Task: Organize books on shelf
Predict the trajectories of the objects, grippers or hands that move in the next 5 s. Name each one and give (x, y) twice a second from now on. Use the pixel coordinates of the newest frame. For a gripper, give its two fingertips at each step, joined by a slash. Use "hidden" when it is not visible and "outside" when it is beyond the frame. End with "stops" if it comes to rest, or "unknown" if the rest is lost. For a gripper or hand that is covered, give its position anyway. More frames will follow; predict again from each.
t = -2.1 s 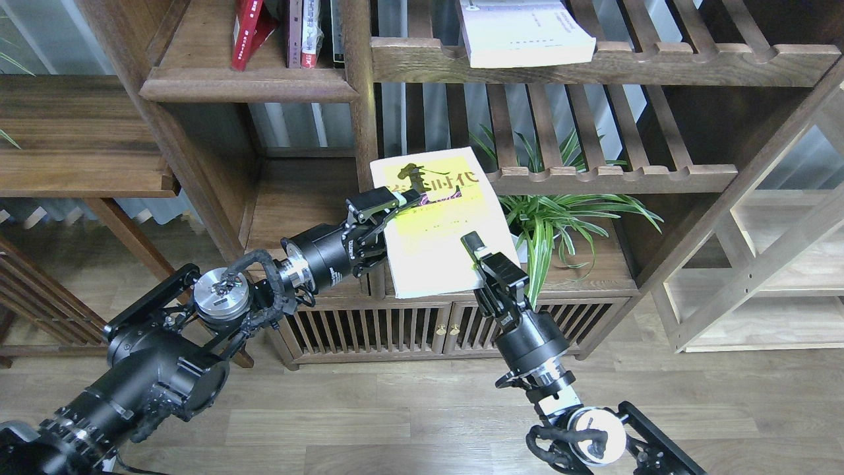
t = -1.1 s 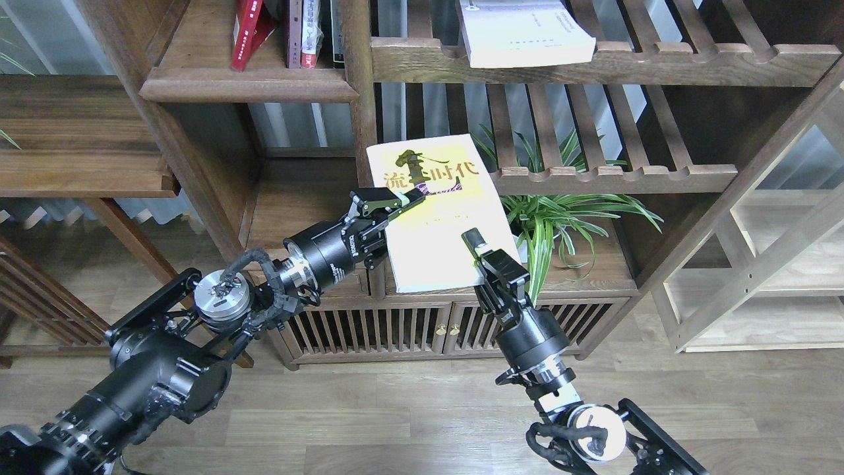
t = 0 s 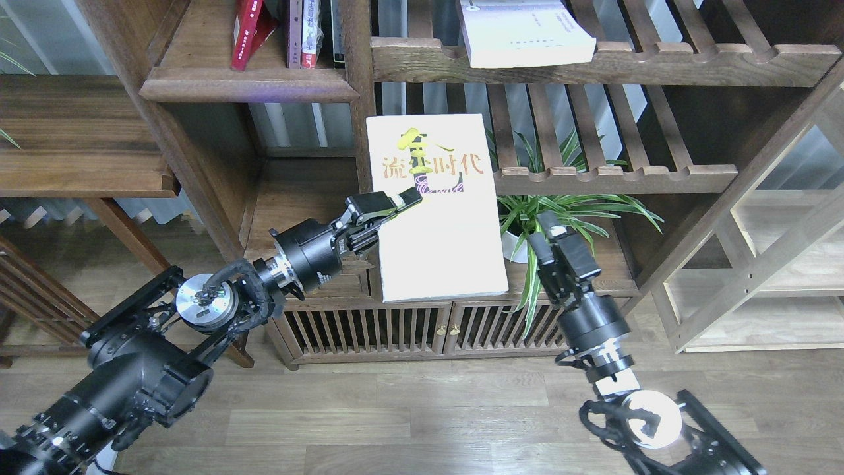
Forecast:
yellow-green book: (435, 207) (398, 181) (294, 74) (141, 29) (76, 32) (96, 31) (137, 28) (135, 21) (157, 13) (169, 13) (172, 11)
robot's left gripper: (425, 198)/(426, 199) (383, 179)/(384, 181) (285, 74)/(286, 74) outside outside outside outside outside outside outside outside
robot's right gripper: (567, 218)/(522, 234) (639, 237)/(592, 248) (663, 229)/(616, 243) (651, 239)/(606, 254) (642, 244)/(598, 260) (635, 244)/(591, 259) (649, 238)/(605, 253) (648, 240)/(604, 255) (659, 237)/(614, 253) (677, 247)/(631, 262) (682, 245)/(636, 261)

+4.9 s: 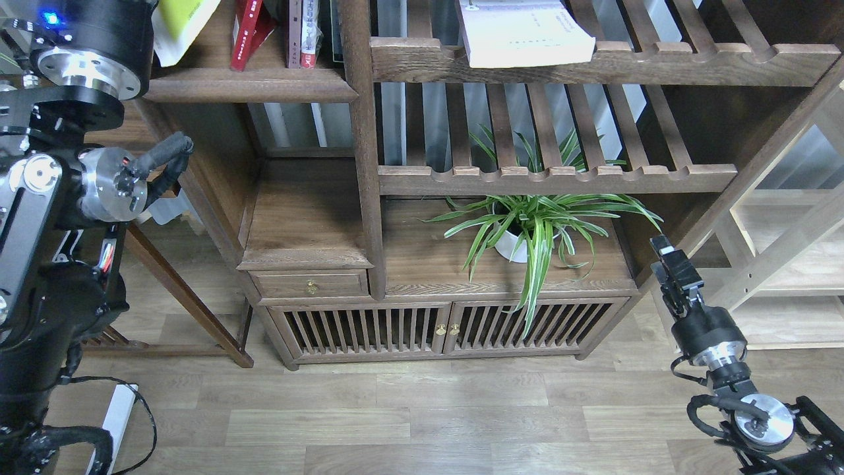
yellow-green book: (173, 11) (169, 11) (171, 7) (183, 4) (176, 3) (172, 3) (209, 10) (232, 11) (227, 16) (214, 24) (214, 24)
red book: (253, 26) (253, 26) (253, 26) (253, 26) (253, 26) (253, 26) (253, 26) (261, 26) (273, 26) stops
robot's right gripper: (682, 245)/(636, 261) (680, 244)/(635, 260) (671, 244)/(626, 260) (671, 243)/(627, 259) (660, 222)/(615, 238) (652, 218)/(608, 235) (652, 216)/(608, 233) (663, 216)/(618, 232) (665, 217)/(620, 233) (667, 218)/(621, 234) (663, 223)/(617, 240)

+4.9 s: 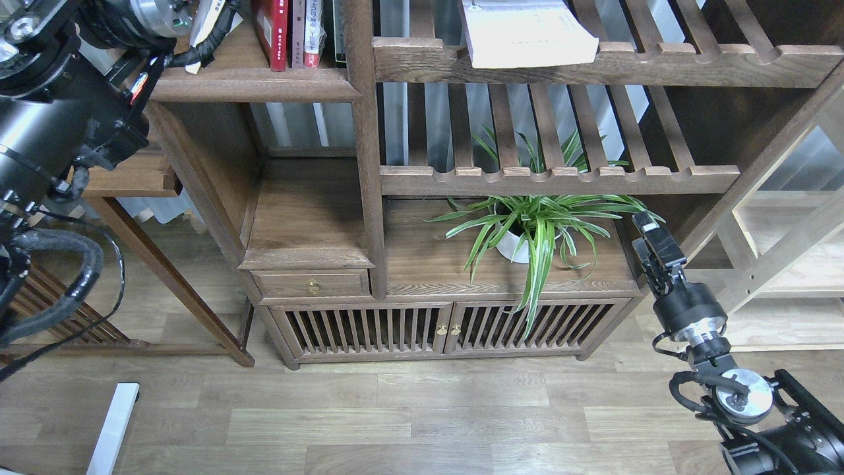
robot's left gripper: outside outside outside outside outside (350, 51)/(398, 113) (327, 59)/(376, 119) (323, 58)/(372, 118) (315, 42)/(366, 102) (307, 36)/(360, 96) (299, 36)/(353, 96)
robot's right gripper: (663, 222)/(617, 239) (653, 218)/(607, 235) (640, 212)/(592, 230) (672, 176)/(614, 193) (689, 119)/(624, 129) (648, 77)/(584, 83) (603, 50)/(537, 64) (552, 62)/(489, 87) (546, 46)/(484, 72) (569, 39)/(510, 65) (556, 24)/(512, 44)

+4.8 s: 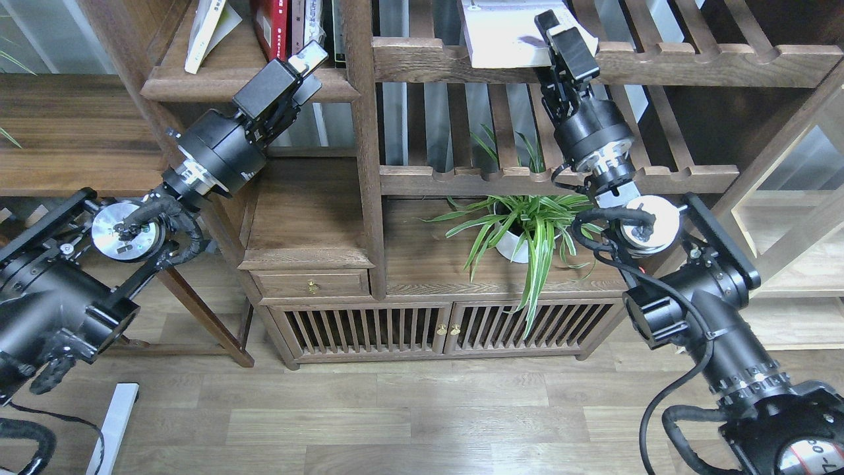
pale lavender book: (524, 26) (520, 21) (531, 17) (561, 17) (563, 26) (551, 35) (543, 39) (522, 39) (483, 46) (463, 51) (463, 50)
robot's left gripper: (301, 35)/(354, 95) (299, 38)/(352, 97) (301, 34)/(354, 94) (305, 28)/(359, 89) (328, 20)/(383, 80) (438, 29)/(486, 92) (434, 32)/(476, 92) (424, 26)/(465, 81) (427, 25)/(466, 80) (426, 24)/(464, 76) (437, 26)/(467, 72)
robot's right gripper: (563, 28)/(511, 51) (551, 25)/(519, 40) (551, 31)/(549, 32) (592, 40)/(590, 40) (590, 64)/(589, 64) (574, 89)/(573, 89) (570, 89)/(569, 89) (557, 84)/(555, 84) (519, 87)/(517, 87) (498, 93)/(496, 94) (497, 90)/(495, 90)

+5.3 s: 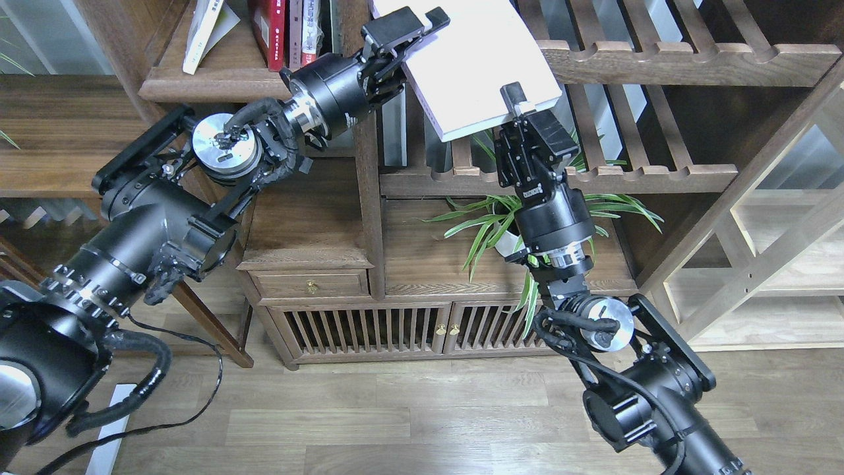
pale lavender book: (463, 50) (463, 50) (468, 48) (476, 50) (512, 63) (467, 40) (327, 26) (213, 8) (179, 8) (172, 7) (180, 8)
robot's left gripper: (434, 17)/(461, 55) (447, 25)/(463, 49) (461, 28)/(462, 29) (467, 33)/(468, 35) (522, 42)/(523, 45) outside outside outside outside outside outside
robot's right gripper: (497, 90)/(495, 91) (496, 90)/(495, 90) (511, 87)/(487, 94) (553, 87)/(504, 99) (626, 123)/(574, 130) (640, 135)/(590, 144) (652, 141)/(602, 152) (650, 158)/(601, 168) (659, 131)/(609, 142) stops

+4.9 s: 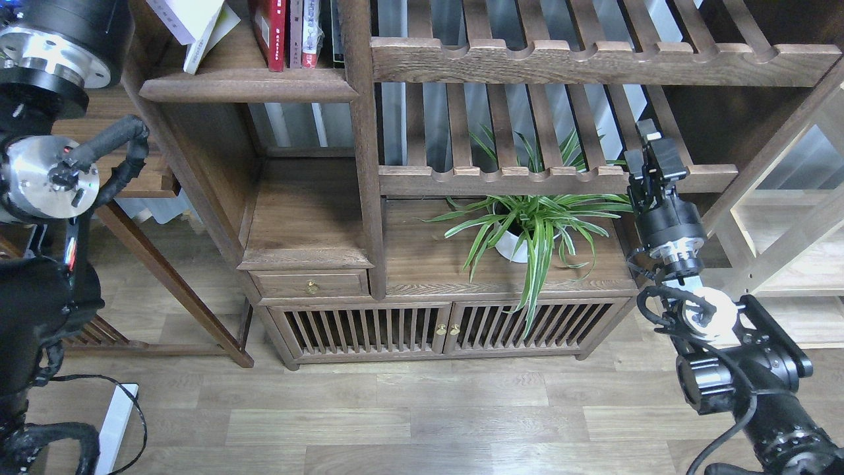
pale lavender book: (181, 8) (179, 8) (143, 1) (148, 5) hidden hidden hidden hidden hidden (161, 16) (153, 34)

